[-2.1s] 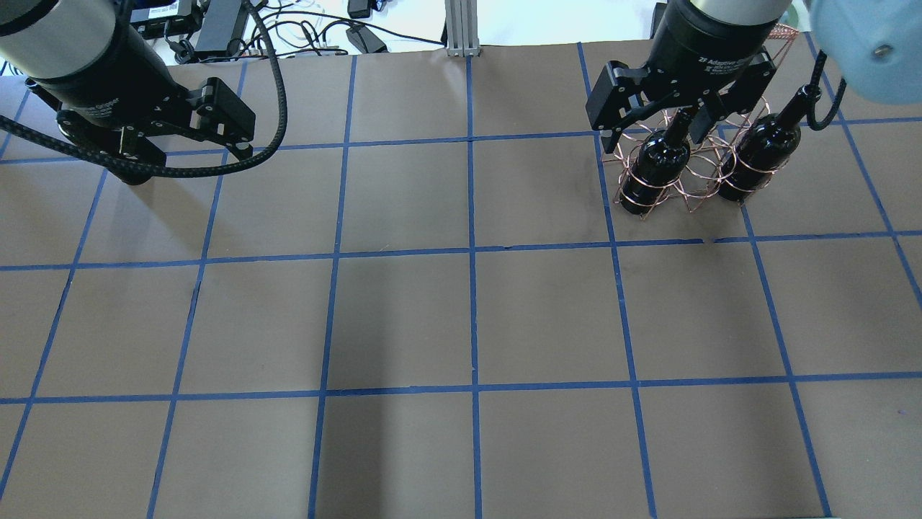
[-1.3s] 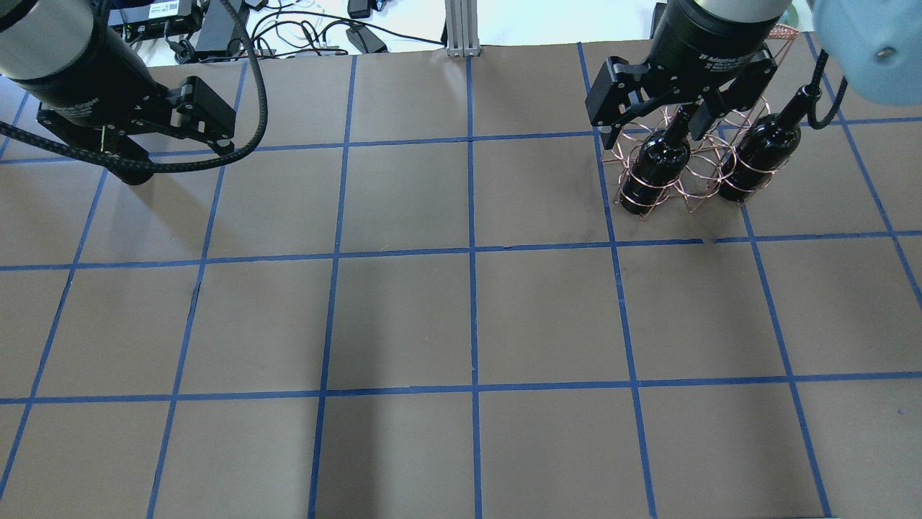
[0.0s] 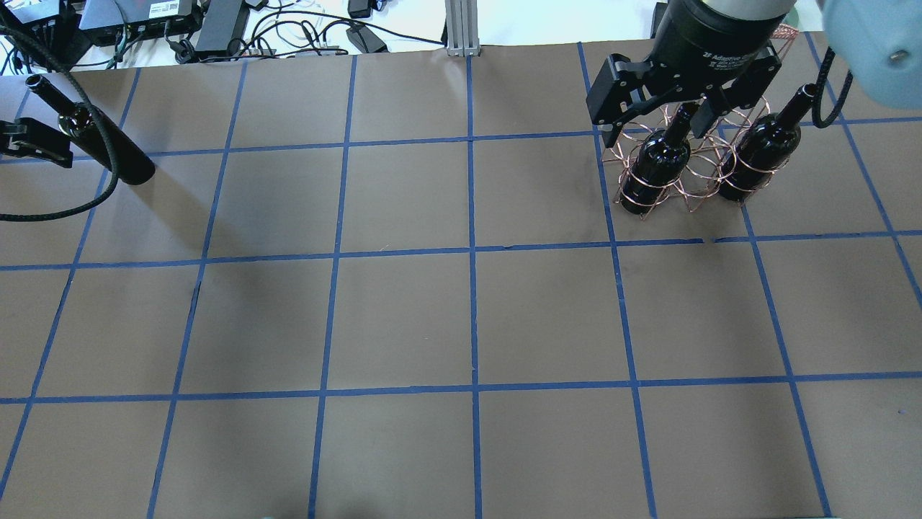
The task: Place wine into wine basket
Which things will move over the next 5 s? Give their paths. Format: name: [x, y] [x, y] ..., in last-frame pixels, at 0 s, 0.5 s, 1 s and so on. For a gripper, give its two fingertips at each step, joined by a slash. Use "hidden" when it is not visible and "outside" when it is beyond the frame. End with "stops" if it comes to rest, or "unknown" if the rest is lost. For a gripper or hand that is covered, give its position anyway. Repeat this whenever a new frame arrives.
robot's left gripper: outside/[68, 161] outside/[46, 159] outside/[52, 143] [10, 108]/[61, 123] [12, 97]/[62, 112] [12, 90]/[62, 106] [28, 90]/[74, 106] [20, 78]/[66, 96] [31, 85]/[71, 99] [40, 89]/[73, 101] [47, 88]/[75, 99]

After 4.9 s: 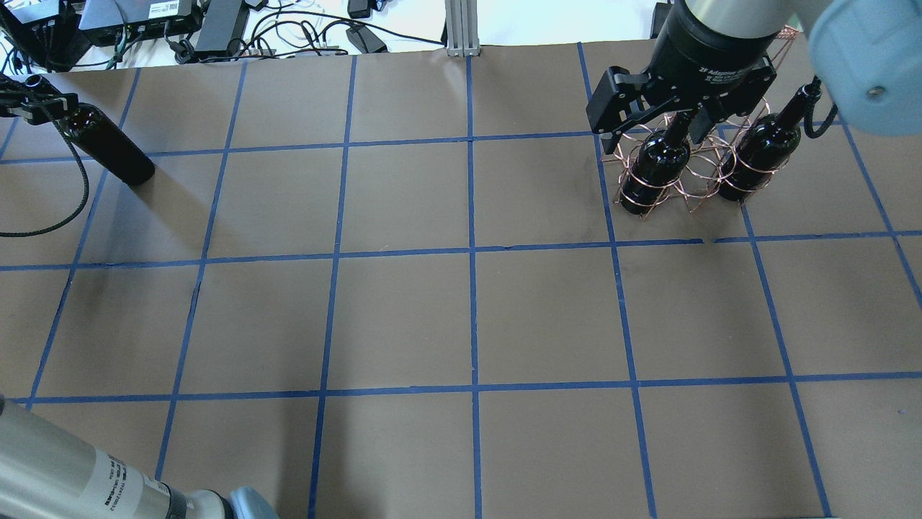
dark wine bottle: [101, 138] [101, 138] [100, 137] [110, 143] [149, 156] [183, 163] [231, 171] [292, 198] [320, 216] [331, 220] [337, 222]
robot's left gripper: [46, 88]/[75, 99] [52, 92]/[73, 100] [59, 97]/[74, 102] [70, 96]/[85, 103] [123, 110]/[137, 118] [148, 115]/[163, 125] [213, 115]/[225, 128] [276, 150]/[285, 164] [307, 169]/[313, 183] [319, 177]/[325, 191] [326, 176]/[331, 192]

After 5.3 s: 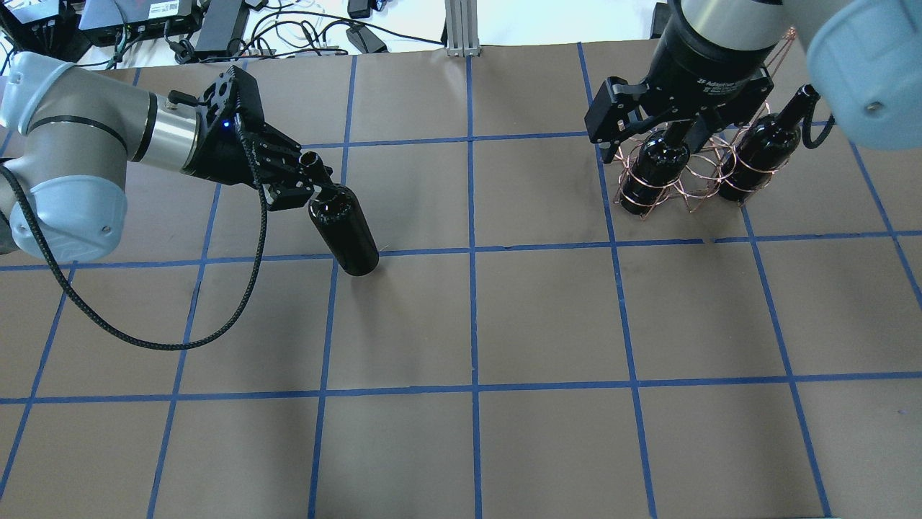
dark wine bottle: [341, 223] [343, 226] [343, 229] [343, 227] [345, 225] [348, 231] [352, 241] stops
robot's left gripper: [331, 178]/[335, 194] [333, 181]/[338, 196] [334, 184]/[338, 199] [334, 183]/[338, 198] [334, 178]/[338, 193] [334, 177]/[339, 192] [331, 177]/[340, 200] [328, 176]/[341, 202] [321, 183]/[342, 206] [315, 190]/[340, 202] [271, 186]/[306, 187]

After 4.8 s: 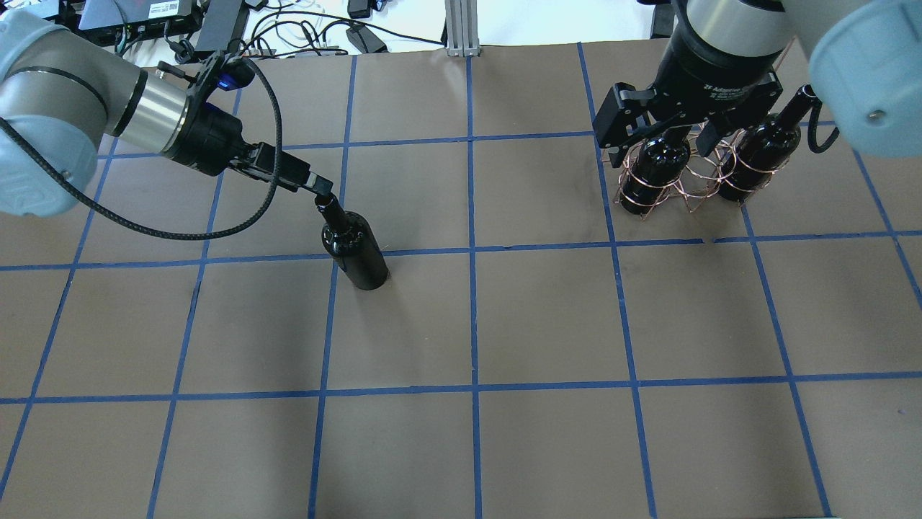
robot's left gripper: [300, 188]/[329, 191] [221, 187]/[266, 190] [108, 179]/[180, 174] [17, 167]/[98, 156] outside/[67, 155] outside/[65, 158] outside/[65, 158] outside/[66, 158] outside/[65, 161] stops
robot's right gripper: [616, 159]/[696, 150] [615, 161]/[695, 152] [600, 149]/[679, 139] [480, 142]/[556, 133] [396, 165]/[469, 160] [339, 187]/[412, 189] [304, 184]/[376, 189] [293, 184]/[360, 189] [301, 195]/[362, 197] [309, 199]/[362, 200] [321, 202]/[354, 202]

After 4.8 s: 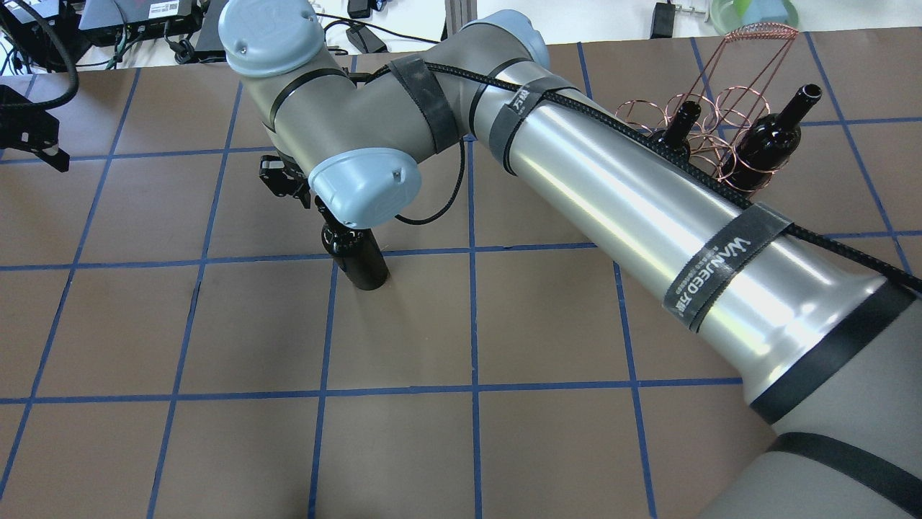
dark wine bottle: [353, 245] [353, 245] [353, 245] [353, 245] [353, 245] [352, 245] [351, 245] [376, 237] [419, 227] [489, 212] [578, 189]
robot's right gripper: [312, 200]/[361, 200] [329, 202]/[346, 202] [336, 201]/[336, 201] [318, 197]/[348, 198] [311, 202]/[358, 203] [314, 210]/[357, 211] [322, 213]/[346, 214] [336, 205]/[361, 204] [409, 183]/[435, 181] [469, 169]/[495, 165] [574, 134]/[603, 128]

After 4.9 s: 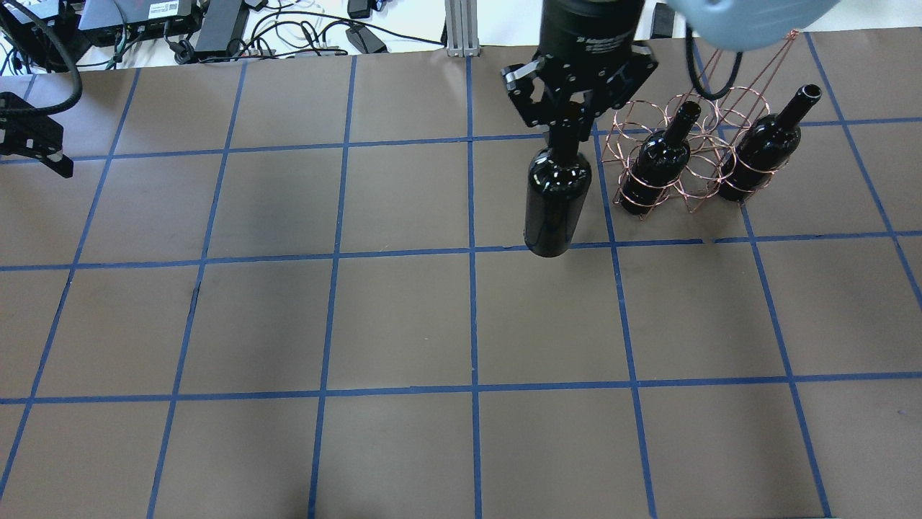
dark wine bottle: [558, 193] [651, 175] [744, 158] [790, 142] [784, 129] [778, 115] [758, 106] [738, 101] stops
robot's left gripper: outside/[69, 172] outside/[73, 171] [54, 173]/[135, 158] [159, 158]/[240, 157] [186, 132]/[266, 135] [193, 132]/[272, 135] [198, 144]/[276, 147] [199, 147]/[276, 150] stops
robot's right gripper: [548, 142]/[576, 136] [662, 112]/[692, 103] [767, 92]/[796, 80] [865, 80]/[893, 67] [850, 60]/[876, 48] [820, 50]/[844, 39] [778, 48]/[800, 37] [767, 44]/[788, 33] [758, 43]/[779, 32] [755, 58]/[775, 47] [764, 71]/[784, 60]

